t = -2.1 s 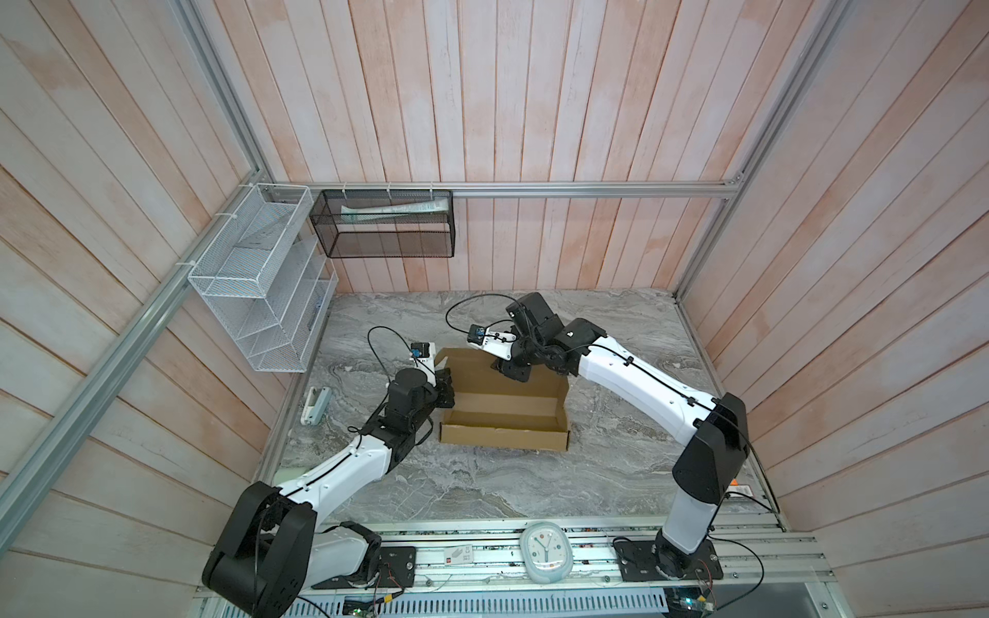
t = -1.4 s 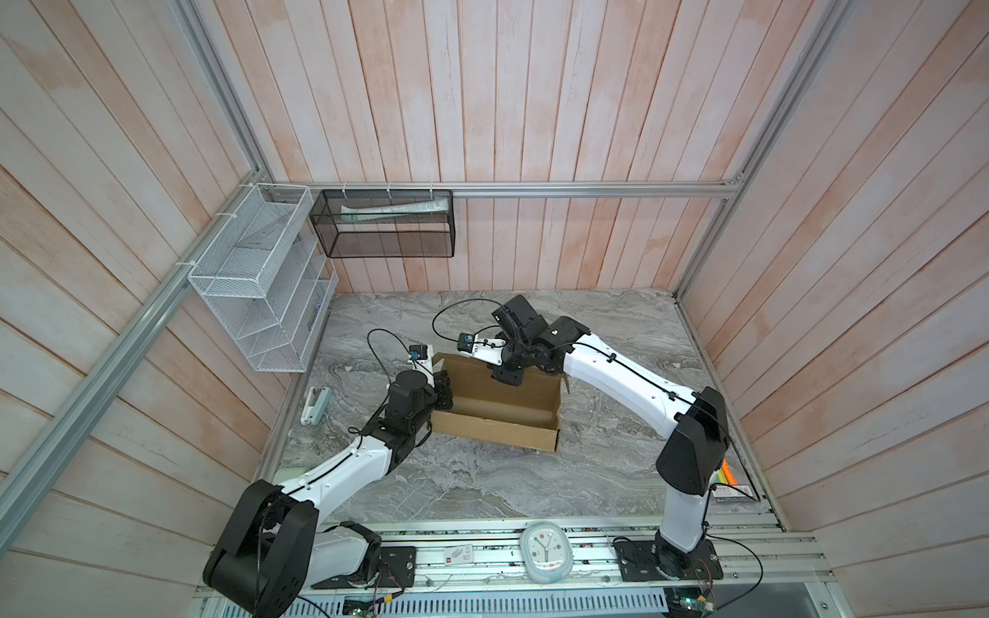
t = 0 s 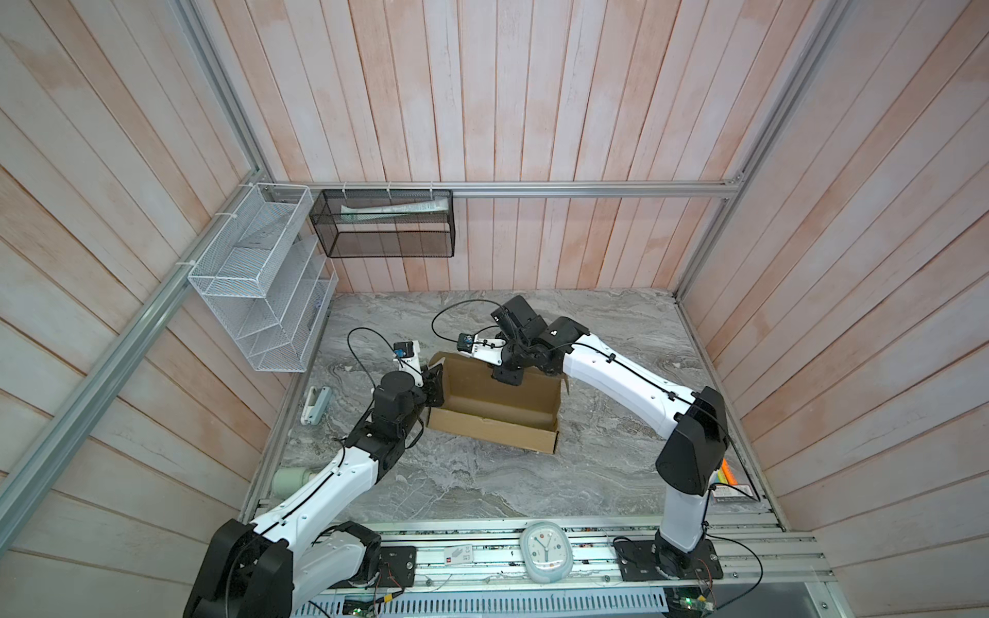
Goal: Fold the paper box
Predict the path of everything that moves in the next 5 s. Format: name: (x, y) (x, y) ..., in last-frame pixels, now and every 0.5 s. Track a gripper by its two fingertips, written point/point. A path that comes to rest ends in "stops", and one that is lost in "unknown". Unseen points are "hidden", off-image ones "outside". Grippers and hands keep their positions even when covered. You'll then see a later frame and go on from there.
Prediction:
robot's left gripper: (428, 367)/(441, 367) (422, 379)/(433, 378) (437, 423)/(445, 422) (463, 450)/(470, 450) (472, 435)/(478, 434) (478, 428)/(484, 427) (479, 427)/(485, 426) (472, 431)/(477, 430) (445, 428)/(450, 426) (427, 406)/(436, 403) (426, 400)/(436, 397)
robot's right gripper: (490, 367)/(490, 366) (490, 366)/(490, 366) (490, 366)/(490, 365) (489, 366)/(490, 365) (487, 367)/(488, 366) (483, 372)/(483, 371) (481, 384)/(481, 383) (484, 402)/(485, 398) (484, 426)/(489, 410) (486, 443)/(493, 424) (500, 437)/(509, 419)

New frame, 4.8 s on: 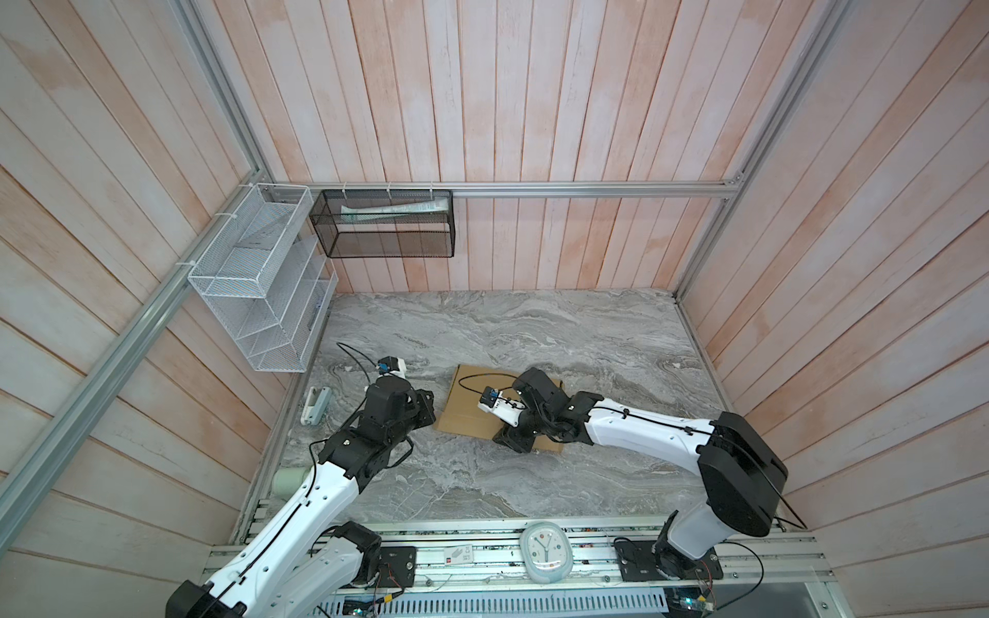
robot's left gripper: (422, 398)/(432, 395) (433, 400)/(442, 397) (441, 403)/(450, 400) (443, 401)/(452, 399) (443, 407)/(452, 405) (444, 408)/(452, 406) (445, 408)/(452, 406) (447, 409)/(454, 407) (450, 410)/(458, 408) (440, 403)/(450, 400) (438, 397)/(446, 395)
robot's right gripper: (495, 440)/(502, 422) (507, 433)/(516, 417) (515, 426)/(523, 415) (517, 422)/(524, 412) (517, 412)/(525, 403) (537, 396)/(549, 390) (562, 410)/(578, 409) (552, 412)/(564, 412) (553, 407)/(560, 407) stops

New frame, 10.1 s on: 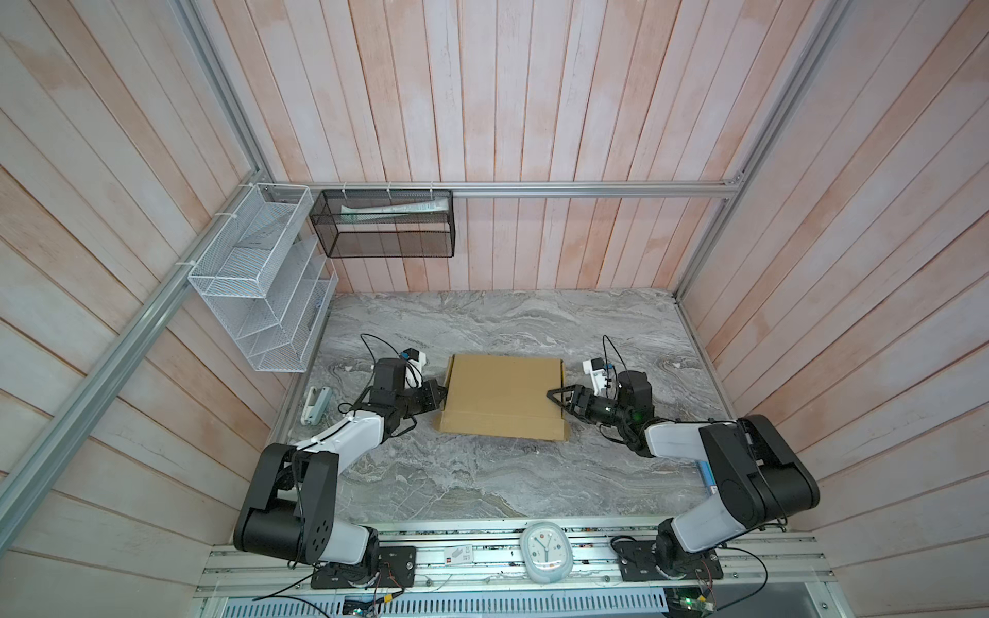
brown cardboard box: (504, 397) (505, 397) (506, 396) (506, 395) (508, 393) (517, 381) (528, 366) (533, 362) (529, 363) stops
robot's left gripper: (446, 391)/(446, 391) (446, 392)/(447, 391) (445, 391)/(447, 391) (441, 387)/(449, 385) (423, 381)/(433, 377) (417, 366)/(432, 362) (433, 355)/(451, 354) (457, 351)/(472, 353) (469, 351)/(481, 354) (479, 357)/(490, 359) (483, 359)/(493, 359)
robot's right gripper: (548, 394)/(559, 401) (544, 394)/(553, 402) (543, 390)/(549, 397) (543, 390)/(548, 395) (546, 387)/(551, 392) (556, 377)/(560, 382) (573, 361)/(576, 365) stops

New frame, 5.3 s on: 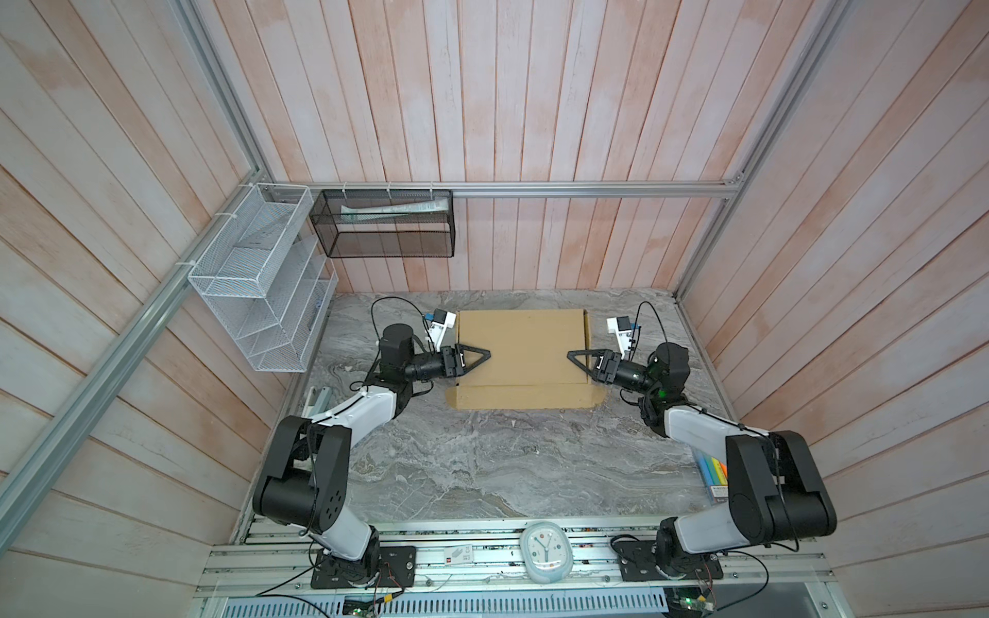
brown cardboard box: (522, 360) (520, 357) (518, 355) (518, 354) (516, 355) (516, 355) (513, 354) (513, 352) (498, 343) (483, 333) (482, 328)
robot's left gripper: (482, 357)/(490, 355) (481, 356)/(488, 353) (481, 353)/(488, 351) (477, 351)/(484, 349) (476, 353)/(481, 351) (475, 352)/(480, 350) (475, 351)/(479, 349) (475, 349)/(477, 347) (460, 343)/(462, 339) (449, 343)/(448, 330) (445, 342)/(443, 325)
robot's right gripper: (568, 355)/(568, 357) (566, 352)/(566, 354) (566, 350)/(566, 352) (564, 349)/(564, 351) (564, 350)/(564, 352) (563, 351)/(562, 353) (559, 349)/(558, 352) (557, 349)/(558, 352) (585, 347)/(590, 349) (595, 355)/(614, 349) (583, 375)/(603, 364)

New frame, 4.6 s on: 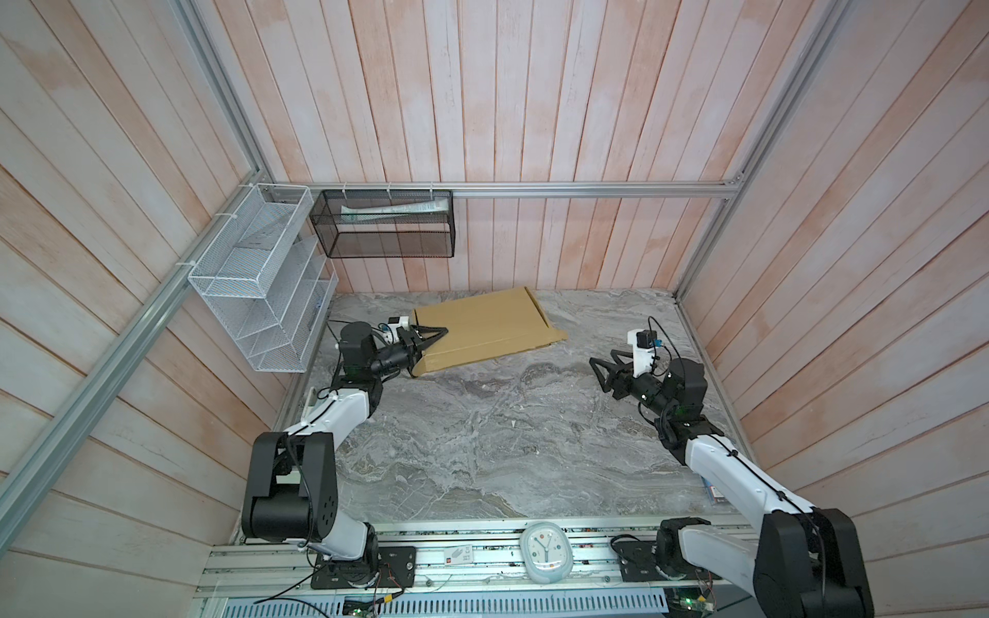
brown cardboard box: (481, 331) (482, 328) (484, 335) (494, 345) (498, 360) (501, 365) (501, 368) (502, 371) (505, 374) stops
robot's left gripper: (448, 345)/(447, 331) (445, 342)/(443, 325) (446, 349)/(445, 331) (456, 355)/(457, 337) (458, 368)/(459, 349) (458, 369)/(460, 350) (457, 371)/(461, 353) (458, 372)/(462, 354) stops
robot's right gripper: (591, 360)/(611, 353) (582, 375)/(603, 362) (572, 381)/(591, 364) (565, 383)/(582, 362) (558, 383)/(574, 361) (556, 388)/(570, 363) (552, 390)/(564, 364) (547, 395)/(556, 366) (543, 401)/(549, 370) (535, 396)/(544, 368) (536, 394)/(544, 366)

